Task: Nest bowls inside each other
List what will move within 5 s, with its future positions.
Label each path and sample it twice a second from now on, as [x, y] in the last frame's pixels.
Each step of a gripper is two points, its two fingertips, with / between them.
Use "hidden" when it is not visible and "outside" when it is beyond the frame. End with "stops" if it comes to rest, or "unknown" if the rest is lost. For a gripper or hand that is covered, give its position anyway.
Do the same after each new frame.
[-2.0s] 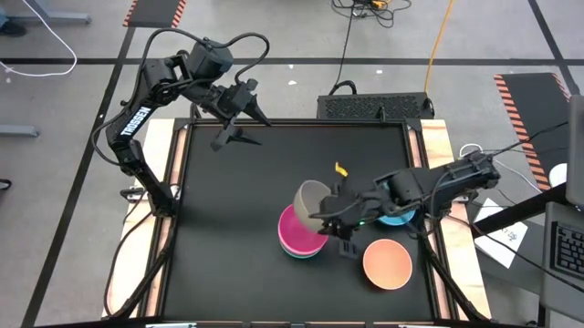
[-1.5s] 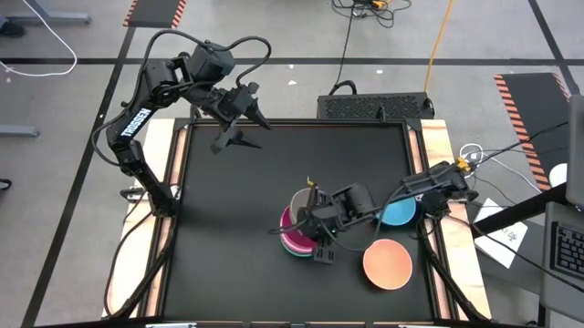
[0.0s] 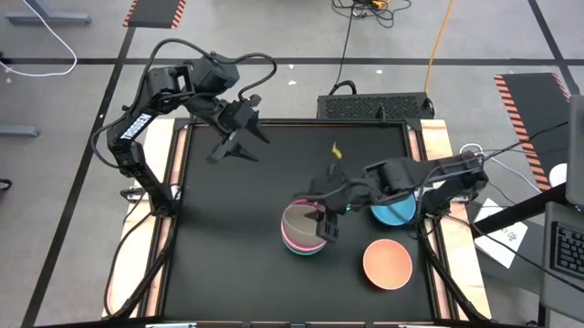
left gripper: [258, 160]/[269, 143] [257, 161]/[268, 144] [256, 165]/[267, 148] [253, 169]/[266, 152] [251, 202]/[267, 188] [256, 223]/[275, 213] [279, 212]/[294, 200] [281, 216]/[294, 204] [287, 231]/[297, 221] [293, 245]/[301, 239] [297, 246]/[301, 242]
right gripper: [304, 215]/[306, 202] [307, 225]/[307, 211] [308, 232]/[308, 220] [308, 239]/[308, 225] [315, 224]/[315, 208] [323, 208]/[324, 195] [333, 190]/[337, 180] [337, 190]/[339, 177] [336, 193]/[339, 180] stops

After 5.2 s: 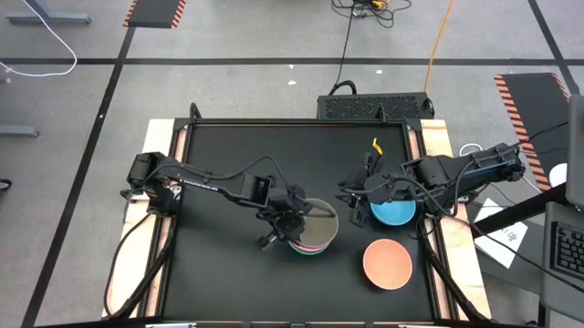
blue bowl: [393, 205] [393, 205] [393, 205] [393, 205] [393, 205] [395, 204] [397, 199] [393, 186] [377, 168] [347, 170] [324, 190]
left gripper: [297, 243]/[301, 240] [297, 240]/[304, 235] [270, 223]/[282, 207] [248, 212]/[261, 188] [241, 213]/[254, 189] [238, 219]/[252, 195] [236, 222]/[251, 198] [236, 222]/[251, 199] [234, 223]/[249, 200] [236, 222]/[252, 200] [238, 218]/[253, 196]
right gripper: [335, 197]/[338, 184] [335, 197]/[338, 184] [341, 196]/[343, 182] [354, 197]/[355, 183] [369, 203]/[370, 188] [377, 207]/[377, 195] [381, 205]/[381, 198] [378, 194]/[378, 190] [364, 179]/[364, 174] [342, 183]/[343, 179] [315, 202]/[316, 198]

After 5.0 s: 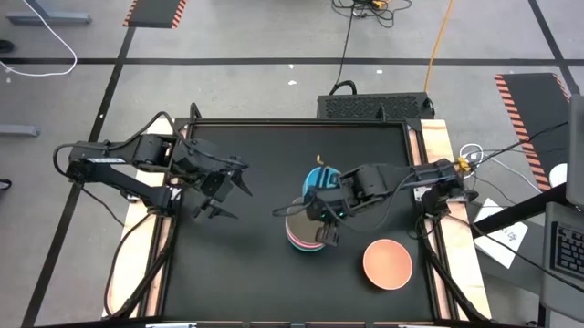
blue bowl: [324, 190] [322, 207] [314, 219] [314, 220] [314, 220] [314, 220] [314, 220] [314, 220] [314, 220] [316, 218] [322, 215]
left gripper: [238, 218]/[253, 196] [236, 220]/[251, 198] [232, 225]/[248, 204] [232, 229]/[247, 208] [238, 231]/[256, 212] [250, 221]/[269, 204] [269, 216]/[287, 200] [284, 220]/[301, 203] [292, 226]/[308, 209] [298, 231]/[312, 218] [303, 230]/[311, 222]
right gripper: [315, 202]/[316, 198] [312, 218]/[313, 212] [304, 225]/[304, 211] [318, 191]/[320, 178] [319, 155]/[323, 140] [334, 135]/[340, 121] [337, 128]/[343, 114] [333, 130]/[339, 117] [332, 133]/[337, 123] [332, 136]/[336, 127] [332, 137]/[335, 128]

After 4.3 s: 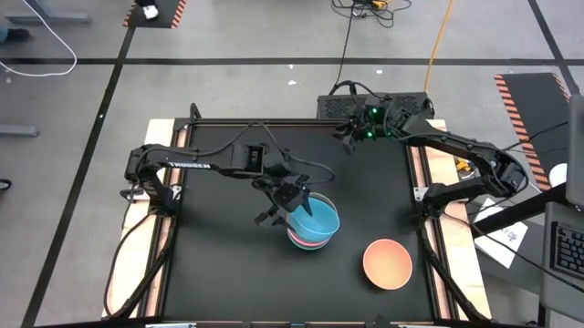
blue bowl: [314, 220] [319, 216] [325, 213] [318, 209] stops
left gripper: [296, 231]/[312, 216] [301, 231]/[311, 220] [306, 230]/[310, 225] [300, 228]/[306, 223] [297, 230]/[304, 223] [275, 224]/[287, 207] [250, 199]/[258, 178] [241, 200]/[248, 179] [238, 201]/[247, 180] [236, 201]/[245, 180] [233, 204]/[243, 183]
right gripper: [332, 136]/[336, 127] [332, 137]/[335, 128] [331, 138]/[335, 128] [331, 139]/[335, 130] [330, 140]/[334, 132] [331, 142]/[335, 134] [330, 145]/[332, 137] [345, 153]/[349, 145] [362, 173]/[365, 164] [371, 207]/[371, 197] [373, 245]/[369, 236]

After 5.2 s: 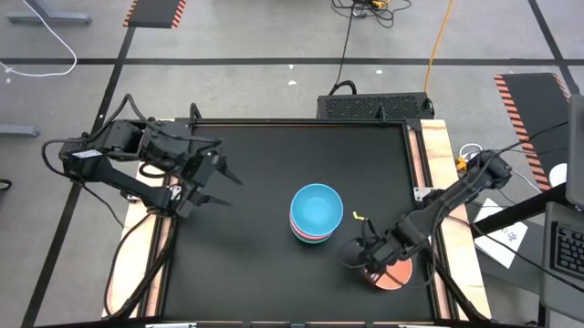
orange bowl: [387, 264] [387, 264] [389, 260] [391, 250] [393, 240] [396, 223] [387, 196] [379, 186] [364, 170] [341, 178] [325, 192]
right gripper: [373, 258]/[368, 249] [377, 264]/[372, 256] [380, 265]/[375, 258] [381, 256]/[377, 250] [382, 248]/[379, 243] [385, 231]/[382, 227] [379, 207]/[377, 203] [371, 197]/[370, 193] [358, 183]/[358, 178] [338, 191]/[338, 187] [318, 206]/[318, 201]

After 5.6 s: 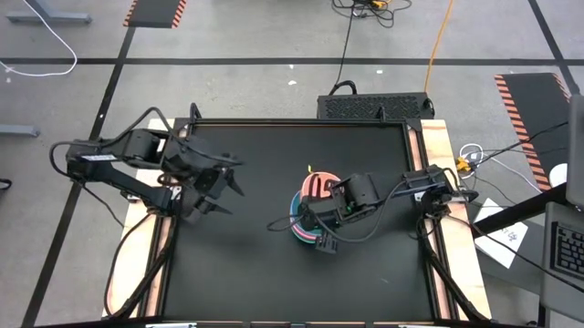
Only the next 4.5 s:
orange bowl: [323, 198] [320, 204] [319, 204] [321, 205] [321, 208] stops
left gripper: [233, 213]/[245, 195] [231, 209]/[242, 190] [224, 206]/[234, 187] [222, 209]/[233, 189] [220, 207]/[231, 187] [217, 204]/[227, 183] [227, 214]/[239, 195] [260, 211]/[270, 193] [287, 210]/[297, 194] [297, 213]/[308, 197]
right gripper: [312, 210]/[312, 205] [307, 214]/[307, 209] [306, 214]/[306, 208] [304, 212]/[304, 202] [297, 208]/[298, 193] [293, 200]/[294, 186] [291, 189]/[292, 174] [303, 174]/[306, 158] [320, 161]/[323, 145] [326, 159]/[329, 143]

